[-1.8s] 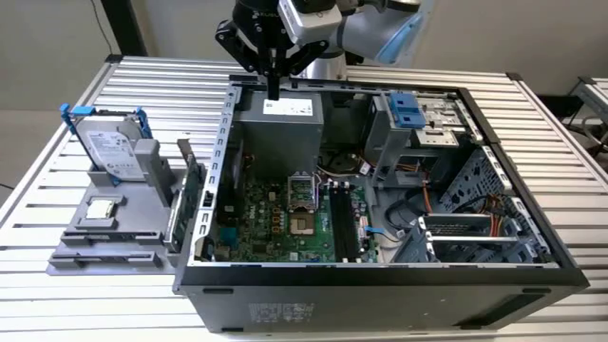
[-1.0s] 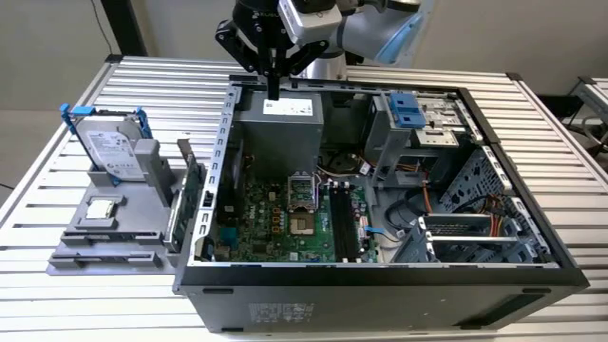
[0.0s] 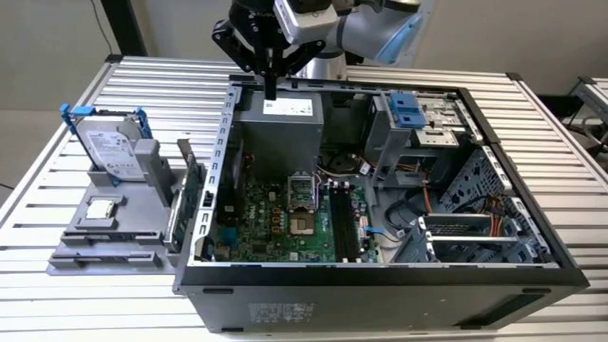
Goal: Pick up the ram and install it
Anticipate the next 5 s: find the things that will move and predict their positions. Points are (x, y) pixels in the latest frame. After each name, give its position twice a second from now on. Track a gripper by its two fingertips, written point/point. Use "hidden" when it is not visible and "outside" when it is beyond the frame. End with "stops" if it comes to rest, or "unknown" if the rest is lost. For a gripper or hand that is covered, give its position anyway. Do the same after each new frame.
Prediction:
gripper: (272, 96)/(272, 96) (268, 96)/(268, 96) (265, 96)/(265, 96) (262, 96)/(262, 96) (259, 96)/(259, 96) (255, 96)/(255, 96) (250, 96)/(250, 96) (245, 96)/(245, 96) (240, 95)/(240, 95) (235, 95)/(235, 95) (230, 95)/(230, 95)

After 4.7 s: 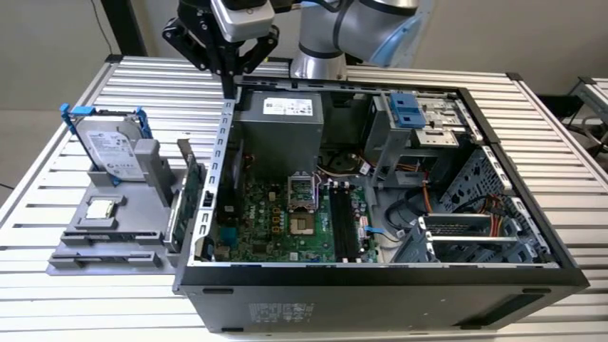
gripper: (233, 95)/(233, 95) (227, 95)/(227, 95) (222, 95)/(222, 95) (216, 95)/(216, 95) (210, 94)/(210, 94) (202, 94)/(202, 94) (194, 94)/(194, 94) (185, 94)/(185, 94) (176, 93)/(176, 93) (167, 93)/(167, 93) (158, 93)/(158, 93)

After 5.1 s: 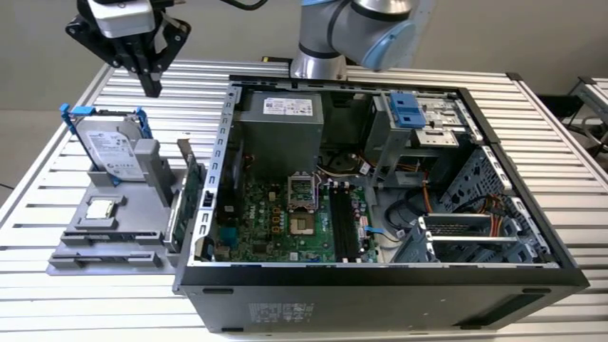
gripper: (157, 93)/(157, 93) (148, 93)/(148, 93) (139, 92)/(139, 92) (130, 92)/(130, 92) (121, 92)/(121, 92) (112, 91)/(112, 91) (105, 91)/(105, 91) (98, 91)/(98, 91) (92, 91)/(92, 91) (85, 90)/(85, 90) (78, 90)/(78, 90)

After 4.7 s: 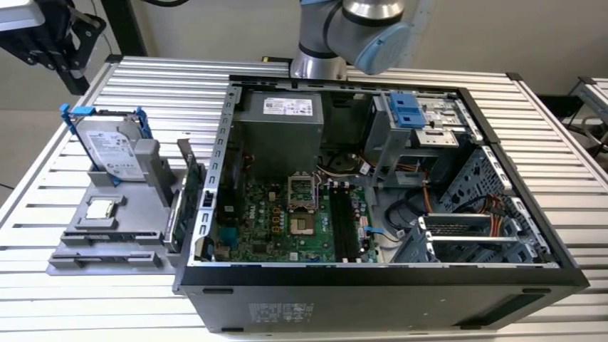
gripper: (82, 90)/(82, 90) (75, 90)/(75, 90) (70, 90)/(70, 90) (70, 90)/(70, 90) (70, 90)/(70, 90) (68, 93)/(68, 93) (65, 97)/(65, 97) (63, 100)/(63, 100) (61, 104)/(61, 104) (58, 108)/(58, 108) (56, 112)/(56, 112)

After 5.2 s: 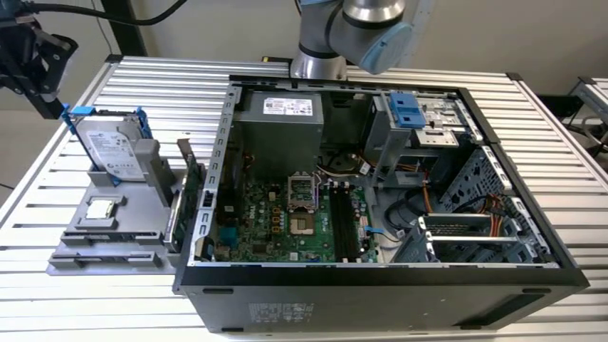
gripper: (55, 113)/(55, 113) (53, 117)/(53, 117) (50, 122)/(50, 122) (47, 125)/(47, 125) (45, 129)/(45, 129) (40, 136)/(40, 136) (35, 143)/(35, 143) (30, 151)/(30, 151) (25, 159)/(25, 159) stops

